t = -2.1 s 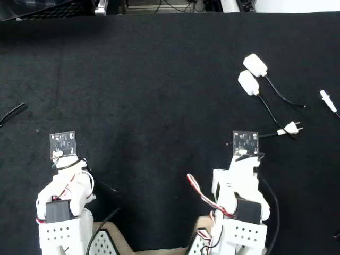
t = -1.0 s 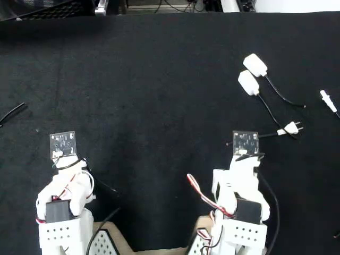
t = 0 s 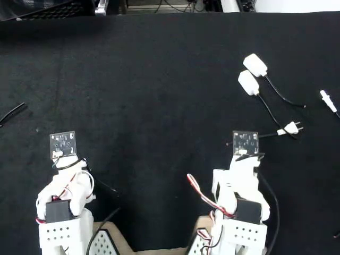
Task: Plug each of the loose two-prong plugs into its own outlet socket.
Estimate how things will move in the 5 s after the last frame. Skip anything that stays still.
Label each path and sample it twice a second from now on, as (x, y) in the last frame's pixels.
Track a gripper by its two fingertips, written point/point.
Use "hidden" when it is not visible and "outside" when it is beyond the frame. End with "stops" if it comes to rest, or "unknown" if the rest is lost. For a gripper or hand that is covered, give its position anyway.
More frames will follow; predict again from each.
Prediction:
right gripper: (243, 166)/(236, 165) (243, 166)/(236, 165) (242, 164)/(234, 164) (241, 158)/(232, 159) (246, 142)/(235, 144) (252, 114)/(237, 119) (258, 86)/(239, 95) (258, 79)/(240, 88) (257, 78)/(241, 86) (246, 78)/(233, 86) (199, 82)/(184, 91)

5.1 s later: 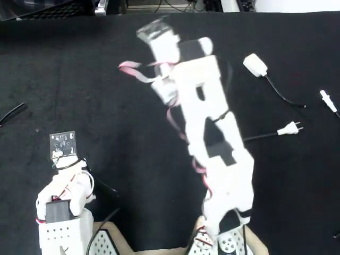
left gripper: (67, 171)/(74, 171) (67, 171)/(74, 171) (67, 171)/(74, 171) (67, 171)/(74, 171) (67, 171)/(74, 171) (67, 171)/(74, 171) (67, 171)/(74, 171) (67, 171)/(74, 171) (67, 171)/(74, 171) (75, 171)/(83, 171) (88, 170)/(97, 172)
right gripper: (189, 83)/(175, 92) (174, 135)/(163, 147) (173, 169)/(165, 181) (178, 180)/(170, 193) (177, 189)/(171, 202) (174, 201)/(170, 215) (173, 197)/(169, 211) (170, 191)/(166, 205) (157, 175)/(153, 189) (151, 156)/(147, 170) (152, 143)/(147, 157)

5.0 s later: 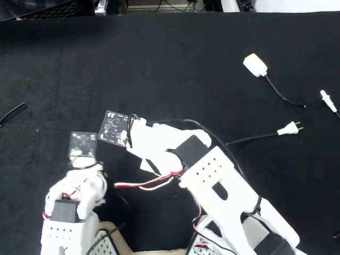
white outlet socket with black cord: hidden hidden hidden hidden hidden hidden hidden hidden (164, 145) (158, 135) (152, 126)
left gripper: (88, 170)/(97, 172) (103, 170)/(111, 173) (104, 136)/(111, 137) (111, 117)/(127, 124) (121, 120)/(148, 132) (121, 120)/(148, 132) (113, 122)/(142, 132) (94, 122)/(124, 126) (74, 123)/(107, 119) (64, 123)/(97, 116) (62, 123)/(95, 116)
right gripper: (152, 143)/(147, 157) (163, 133)/(156, 146) (168, 129)/(160, 142) (165, 134)/(158, 147) (162, 137)/(155, 151) (161, 134)/(154, 148) (160, 135)/(153, 148) (163, 136)/(155, 148) (167, 137)/(156, 147) (164, 131)/(152, 140) (159, 118)/(146, 128)

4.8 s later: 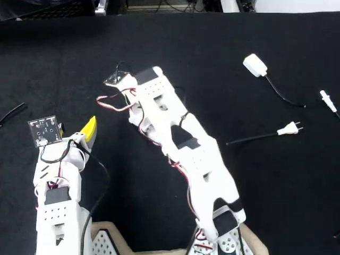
left gripper: (62, 123)/(95, 116) (62, 123)/(95, 117) (62, 123)/(95, 117) (48, 127)/(80, 115) (30, 133)/(56, 116) (18, 140)/(32, 122) (5, 146)/(9, 128) (0, 151)/(0, 134) (0, 155)/(0, 139) (0, 160)/(0, 145) outside
right gripper: (160, 124)/(148, 133) (158, 110)/(142, 121) (182, 66)/(163, 77) (237, 59)/(218, 65) (268, 87)/(249, 88) (247, 109)/(231, 111) (226, 131)/(213, 133) (217, 140)/(206, 142) stops

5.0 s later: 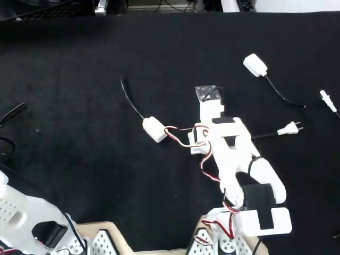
white two-prong plug with black cord: (4, 118) (5, 125) (10, 92) (53, 49) (100, 76) (126, 115) (133, 121) (143, 129) (148, 135) (145, 138) (143, 140)
left gripper: outside outside (0, 107)/(0, 104) (27, 67)/(35, 68) (76, 89)/(86, 95) (108, 119)/(118, 127) (119, 123)/(128, 130) (133, 126)/(141, 134) (142, 129)/(148, 137) (139, 129)/(146, 138) (138, 129)/(145, 140)
right gripper: (217, 140)/(206, 142) (217, 140)/(206, 142) (217, 140)/(206, 142) (217, 140)/(206, 142) (223, 137)/(211, 139) (225, 130)/(214, 132) (213, 124)/(202, 126) (195, 122)/(183, 126) (180, 120)/(169, 125) (173, 118)/(163, 124) (168, 115)/(158, 122)

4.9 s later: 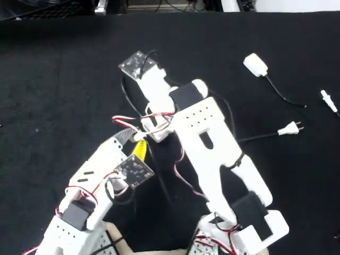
white two-prong plug with black cord: (143, 140) (143, 140) (143, 140) (143, 140) (143, 140) (143, 141) (151, 143) (151, 151) (144, 154) (139, 152) (144, 129)
left gripper: (138, 129)/(145, 140) (138, 129)/(145, 140) (139, 129)/(145, 140) (139, 129)/(146, 140) (139, 129)/(146, 140) (139, 130)/(146, 141) (148, 131)/(153, 143) (148, 137)/(156, 147) (139, 133)/(147, 140) (133, 127)/(140, 132) (135, 113)/(142, 117)
right gripper: (167, 116)/(157, 123) (170, 111)/(159, 118) (172, 106)/(162, 114) (151, 122)/(142, 131) (142, 130)/(134, 140) (166, 114)/(156, 122) (164, 118)/(154, 126) (160, 122)/(151, 131) (192, 128)/(181, 133) (217, 133)/(206, 135) (218, 132)/(207, 134)

